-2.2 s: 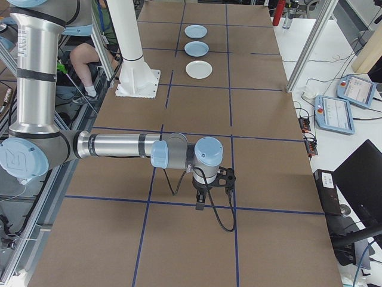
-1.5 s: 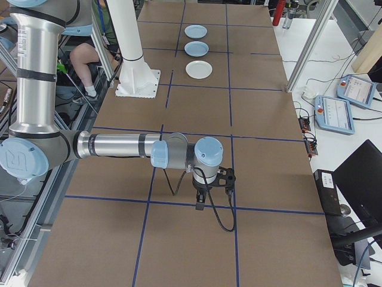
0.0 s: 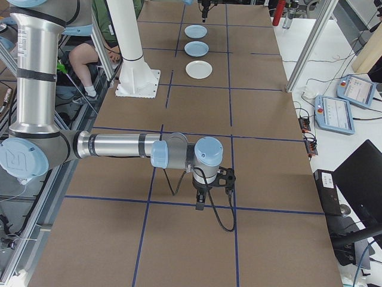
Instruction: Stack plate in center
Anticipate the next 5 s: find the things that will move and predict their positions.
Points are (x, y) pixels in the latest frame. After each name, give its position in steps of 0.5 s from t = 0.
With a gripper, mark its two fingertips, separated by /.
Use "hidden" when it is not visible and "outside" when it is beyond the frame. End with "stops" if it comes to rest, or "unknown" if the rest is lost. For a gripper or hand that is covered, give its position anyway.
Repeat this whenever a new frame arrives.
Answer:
light blue plate: (196, 32) (196, 32) (196, 32) (196, 31) (197, 30) (201, 27) (203, 30) (201, 38) (199, 44) (198, 45) (197, 47)
left gripper: (204, 22)/(204, 19) (202, 25)/(202, 22) (200, 28)/(200, 25) (200, 27)/(200, 24) (199, 24)/(199, 23) (203, 21)/(203, 20) (203, 24)/(203, 23) (200, 32)/(200, 31) (198, 37)/(198, 36) stops

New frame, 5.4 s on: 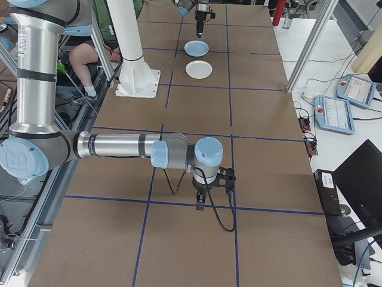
white plate: (199, 69) (199, 69) (199, 69) (199, 69) (197, 63) (196, 56) (195, 49) (195, 43) (196, 39) (198, 41) (199, 43)
left gripper: (199, 38)/(199, 35) (197, 50)/(197, 47) (196, 61)/(196, 58) (194, 65)/(193, 61) (194, 57)/(193, 55) (193, 50)/(193, 48) (193, 42)/(193, 41) (194, 36)/(194, 35) (196, 32)/(196, 31) (198, 34)/(198, 33) (199, 35)/(200, 34)

